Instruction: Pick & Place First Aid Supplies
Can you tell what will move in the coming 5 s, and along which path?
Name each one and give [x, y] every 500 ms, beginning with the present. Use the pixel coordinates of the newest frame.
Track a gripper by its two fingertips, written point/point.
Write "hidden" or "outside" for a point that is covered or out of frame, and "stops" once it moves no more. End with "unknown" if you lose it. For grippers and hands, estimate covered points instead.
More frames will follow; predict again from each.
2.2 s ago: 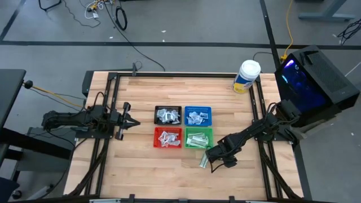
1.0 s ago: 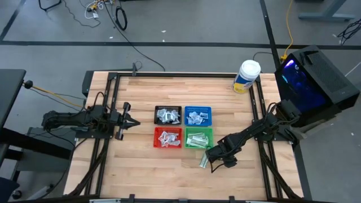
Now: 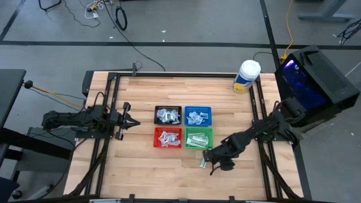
robot's right gripper: [217, 159]/[213, 159] [207, 165]/[203, 164] [199, 156]/[196, 153] [195, 140]/[193, 135] [198, 142]/[197, 137] [200, 142]/[198, 134] [202, 147]/[198, 136] [214, 166]/[203, 160] [215, 168]/[204, 162] [212, 166]/[202, 160] [211, 165]/[201, 159]

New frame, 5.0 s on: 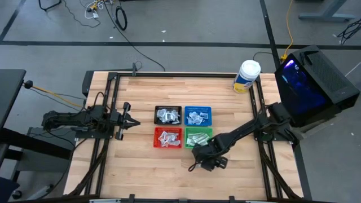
long green-white sachet: [205, 160] [205, 160] [205, 160] hidden hidden hidden hidden hidden [196, 139] stops
robot's right gripper: [211, 165]/[201, 159] [210, 164]/[201, 159] [210, 164]/[203, 160] [209, 163]/[204, 160] [208, 163]/[204, 161] [207, 163]/[203, 160] [203, 168]/[199, 165] [193, 151]/[190, 146] [196, 138]/[195, 133] [202, 140]/[201, 132] [202, 145]/[201, 133]

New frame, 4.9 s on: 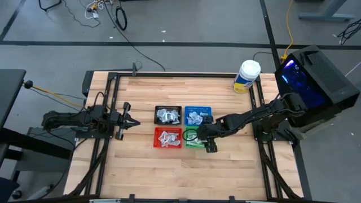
robot's right gripper: [202, 143]/[201, 131] [199, 144]/[197, 134] [199, 126]/[200, 123] [203, 120]/[203, 120] [210, 119]/[210, 119] [215, 120]/[215, 120] [219, 120]/[219, 120] [222, 119]/[222, 119] [224, 118]/[224, 118] [227, 116]/[227, 116] [227, 116]/[227, 115]

